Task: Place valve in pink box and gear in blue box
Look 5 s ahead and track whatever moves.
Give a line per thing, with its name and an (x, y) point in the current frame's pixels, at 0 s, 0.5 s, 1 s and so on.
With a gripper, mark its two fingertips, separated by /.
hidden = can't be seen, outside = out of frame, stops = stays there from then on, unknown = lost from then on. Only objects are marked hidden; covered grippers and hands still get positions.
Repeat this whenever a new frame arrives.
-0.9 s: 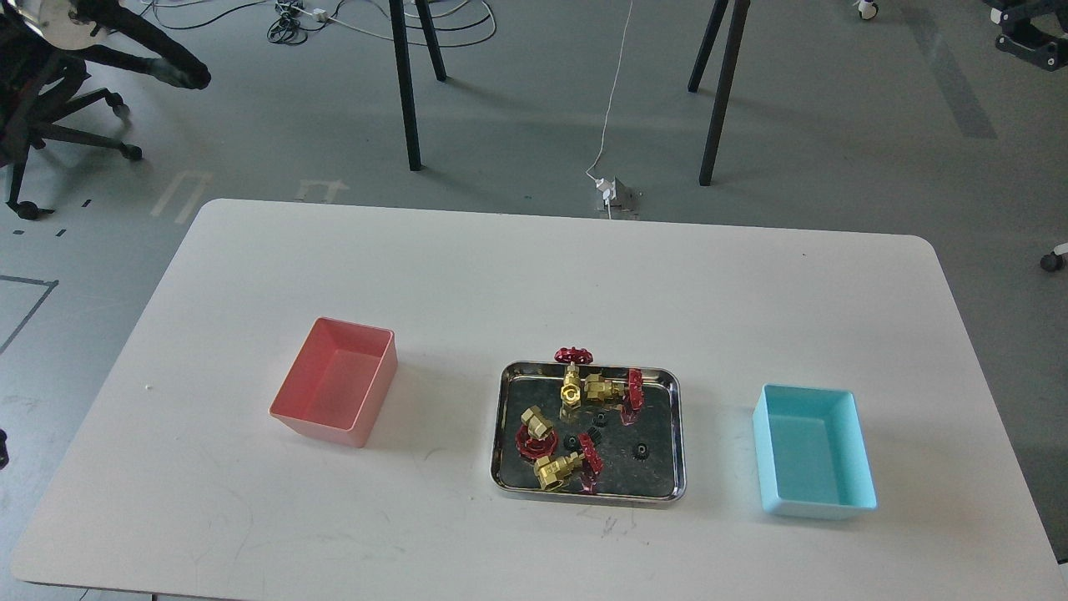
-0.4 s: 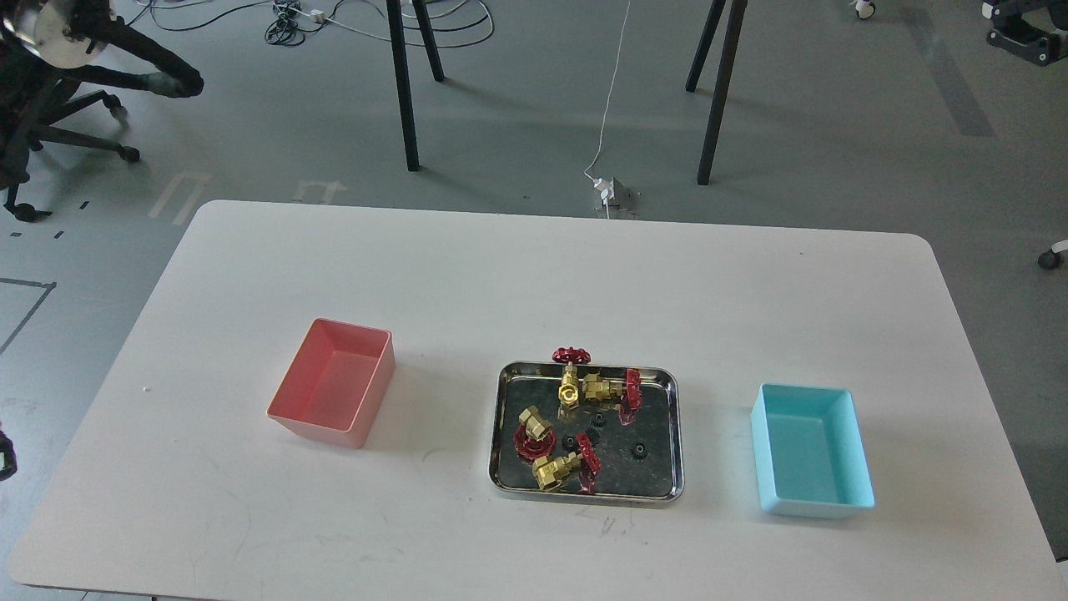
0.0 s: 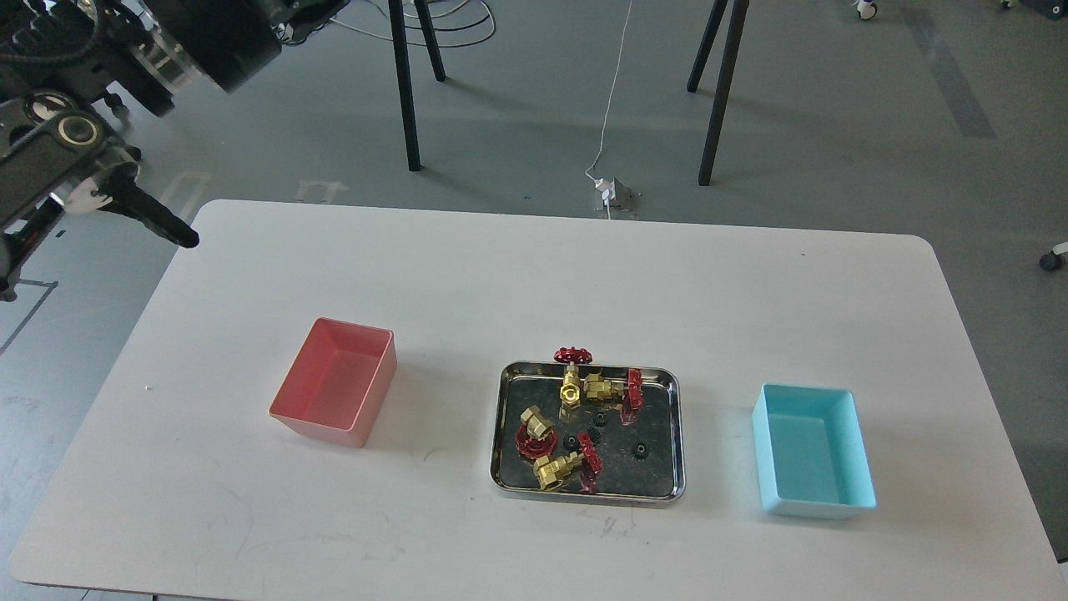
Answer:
brass valve with red handwheel: (536, 434) (536, 434) (536, 434) (536, 434) (537, 434) (518, 390) (401, 341) (337, 346) (334, 366) (341, 373) (335, 376)
robot's left gripper: outside (517, 302)/(474, 255) (563, 401)/(520, 367) (575, 430)/(532, 397) (559, 432)/(545, 421) (537, 392)/(533, 389) (382, 312)/(378, 309) (341, 346)/(313, 334) (311, 281)/(258, 284) outside outside
robot's right gripper: outside outside outside outside outside outside outside outside outside/(793, 35) (645, 378)/(686, 330) (649, 490)/(676, 434)

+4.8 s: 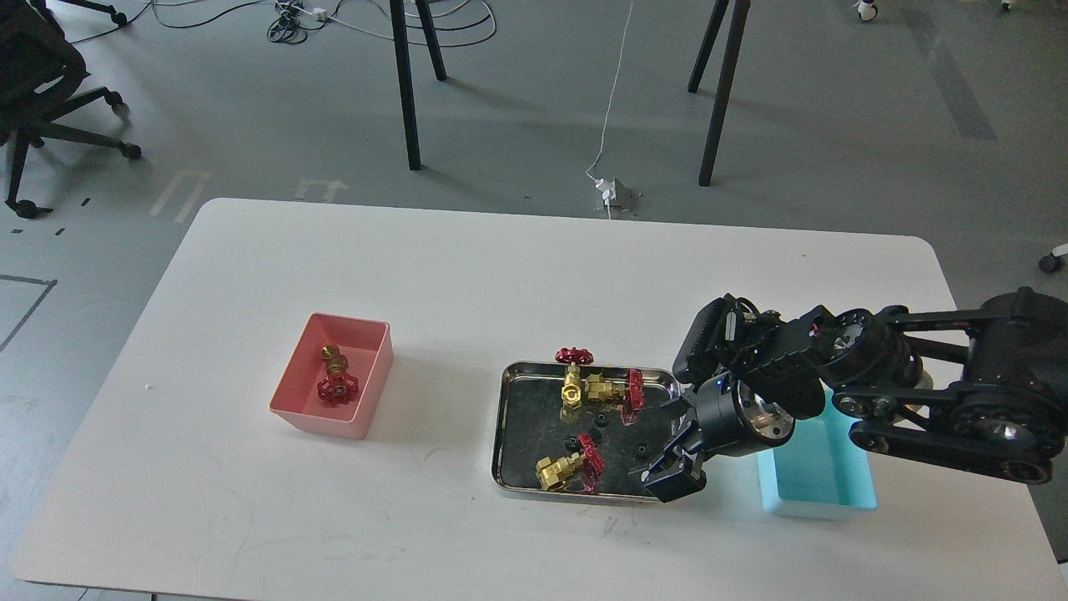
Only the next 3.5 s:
small black gear: (641, 451) hidden hidden hidden hidden (718, 411) (815, 443) (812, 467)
robot's right gripper: (634, 478)/(663, 418) (639, 484)/(662, 436) (614, 471)/(632, 435) (618, 460)/(629, 437) (627, 453)/(630, 446) (743, 404)/(747, 398) (796, 454)/(833, 415) (753, 288)/(803, 271)

